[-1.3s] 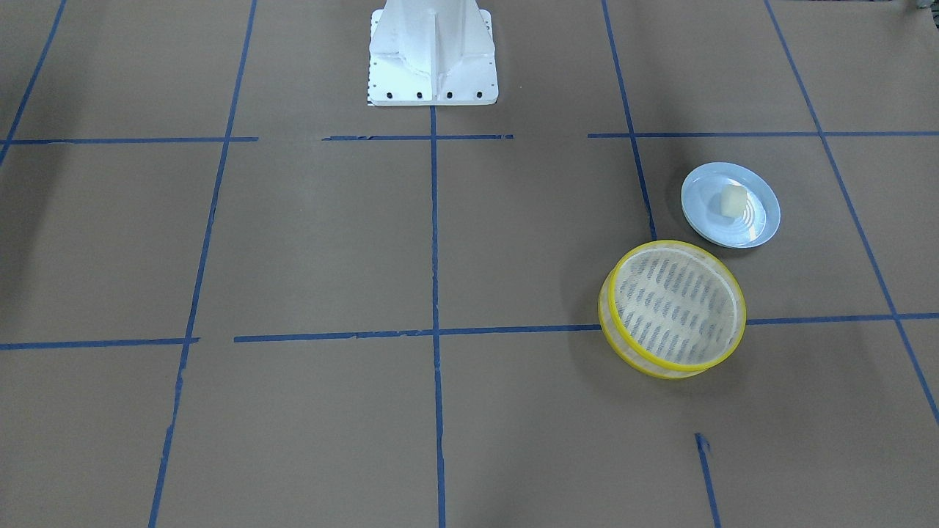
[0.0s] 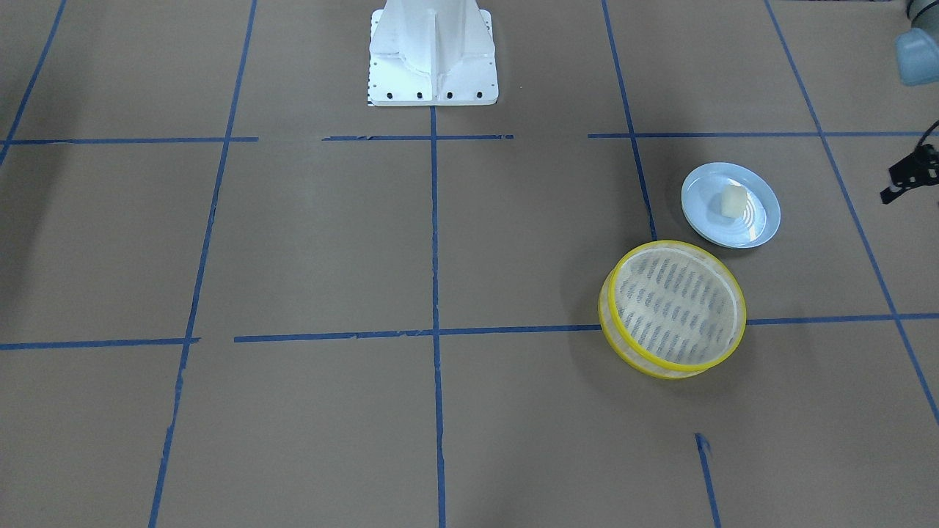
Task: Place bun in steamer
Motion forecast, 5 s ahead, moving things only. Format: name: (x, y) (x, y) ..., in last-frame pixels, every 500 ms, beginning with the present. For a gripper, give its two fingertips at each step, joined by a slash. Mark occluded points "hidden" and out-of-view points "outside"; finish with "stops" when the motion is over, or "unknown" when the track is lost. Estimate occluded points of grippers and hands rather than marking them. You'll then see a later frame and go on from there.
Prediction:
white bun: (734, 201) (734, 201) (734, 201) (733, 202) (733, 203) (732, 204) (724, 232) (710, 268) (694, 285) (678, 302) (677, 302)
robot's left gripper: outside/(887, 198) (809, 208)/(762, 201) (770, 203)/(728, 195) (750, 198)/(712, 192) (747, 202)/(714, 198) (736, 205)/(723, 204) (736, 222)/(726, 221) (707, 277)/(696, 277) (683, 298)/(671, 299) stops

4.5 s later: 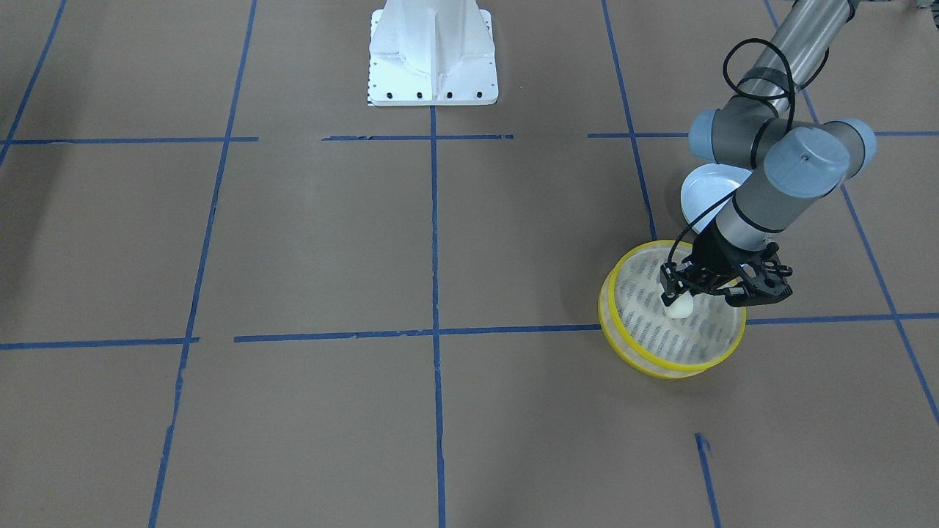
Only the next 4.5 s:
robot's left gripper: (678, 300)/(666, 301) (684, 299)/(664, 301) (696, 294)/(660, 298) (798, 296)/(753, 297) outside/(906, 233) outside outside outside outside outside

